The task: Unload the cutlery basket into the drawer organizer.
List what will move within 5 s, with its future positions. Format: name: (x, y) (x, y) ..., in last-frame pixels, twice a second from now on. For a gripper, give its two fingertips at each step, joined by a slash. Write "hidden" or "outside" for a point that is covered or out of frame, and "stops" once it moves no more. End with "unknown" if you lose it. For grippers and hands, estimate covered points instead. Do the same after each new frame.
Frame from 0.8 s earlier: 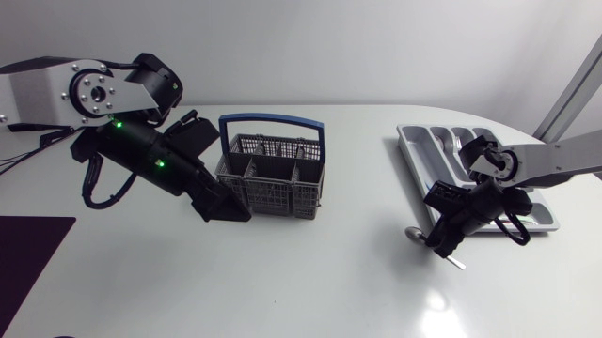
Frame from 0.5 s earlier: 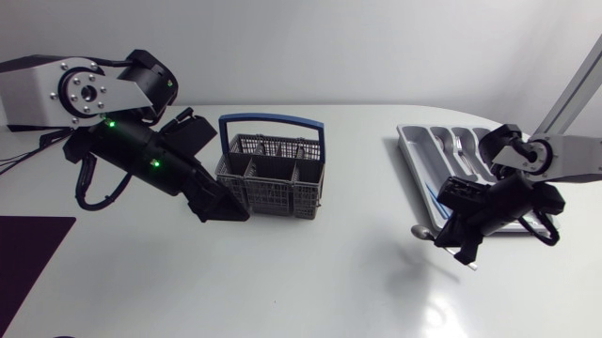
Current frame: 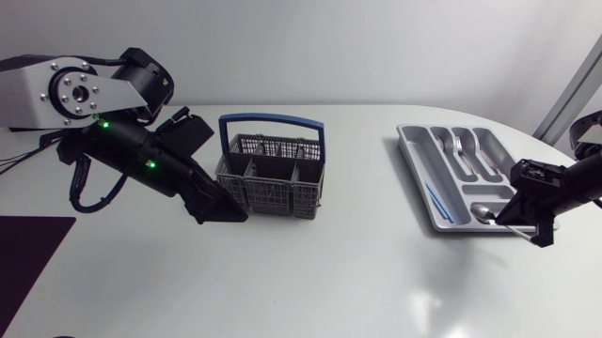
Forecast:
robot's left gripper: (227, 200)/(247, 221) (227, 200)/(248, 222) (224, 199)/(245, 219) (176, 176)/(198, 190) (195, 183)/(216, 194) (212, 179)/(231, 192) (201, 172)/(217, 184) (206, 173)/(212, 176) (228, 182)/(233, 185) (232, 194)/(237, 197) (225, 191)/(230, 195)
robot's right gripper: (495, 225)/(495, 225) (511, 215)/(511, 215) (512, 226)/(508, 211) (460, 194)/(467, 165) (362, 197)/(375, 174) (334, 189)/(350, 170) (334, 190)/(350, 170) (332, 190)/(348, 171) (330, 186)/(347, 167) (335, 185)/(353, 167) (330, 194)/(348, 174)

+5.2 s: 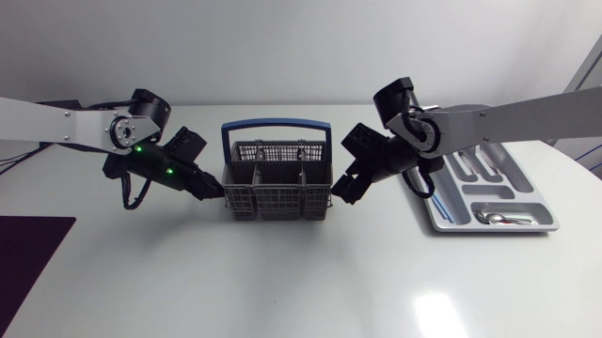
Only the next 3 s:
robot's left gripper: (223, 190)/(228, 194) (216, 183)/(225, 188) (173, 160)/(198, 175) (104, 132)/(147, 152) (92, 149)/(141, 169) (82, 186)/(135, 198) (73, 205)/(126, 208)
robot's right gripper: (330, 195)/(347, 175) (339, 198)/(359, 176) (380, 176)/(408, 150) (441, 165)/(484, 142) (479, 179)/(537, 161) (479, 197)/(538, 188) (473, 210)/(526, 209)

